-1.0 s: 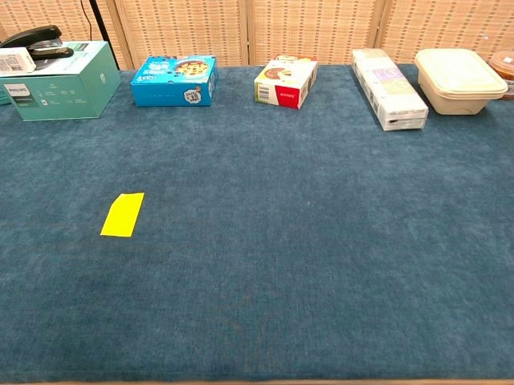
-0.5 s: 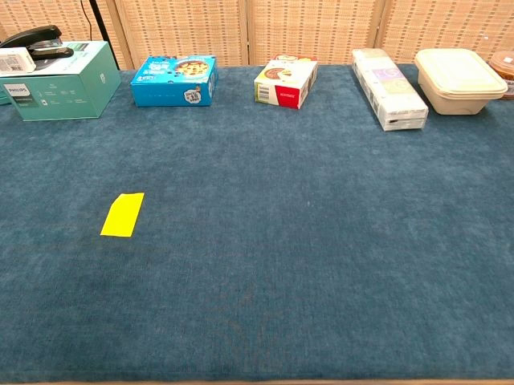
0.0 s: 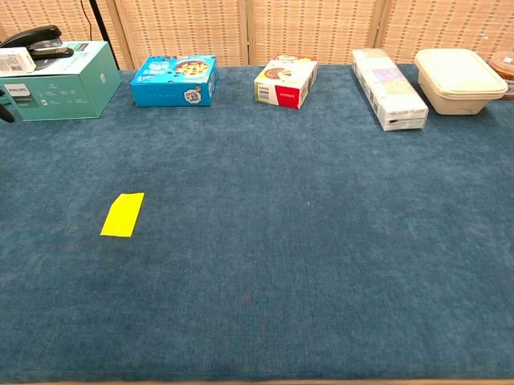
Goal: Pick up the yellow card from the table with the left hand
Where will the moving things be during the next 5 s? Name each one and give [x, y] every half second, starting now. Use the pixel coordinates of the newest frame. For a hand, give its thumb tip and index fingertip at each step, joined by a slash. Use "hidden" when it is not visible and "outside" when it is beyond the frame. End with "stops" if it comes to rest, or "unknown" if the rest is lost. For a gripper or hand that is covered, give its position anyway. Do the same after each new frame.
left robot hand: [0, 143]/[13, 121] [76, 179]/[94, 160] [102, 197]/[119, 180] [107, 202]/[124, 186] [110, 209]/[128, 192] [110, 212]/[128, 194] [114, 210]/[128, 197] [118, 208]/[129, 200] [121, 203]/[129, 200] stops

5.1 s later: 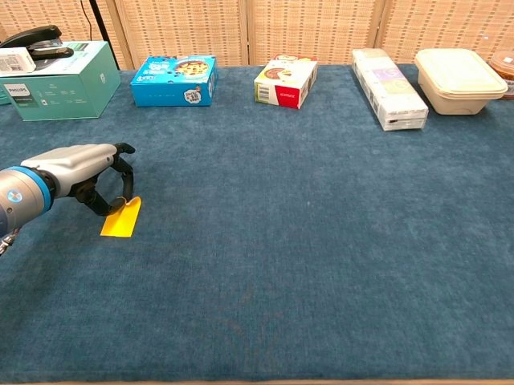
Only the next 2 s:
yellow card: [121, 217] [118, 217] [92, 233] [69, 181] [58, 138]
left robot hand: [124, 201]/[128, 201] [106, 201]/[110, 202] [71, 213]/[76, 216] [54, 158]/[59, 161] [52, 118]/[58, 120]

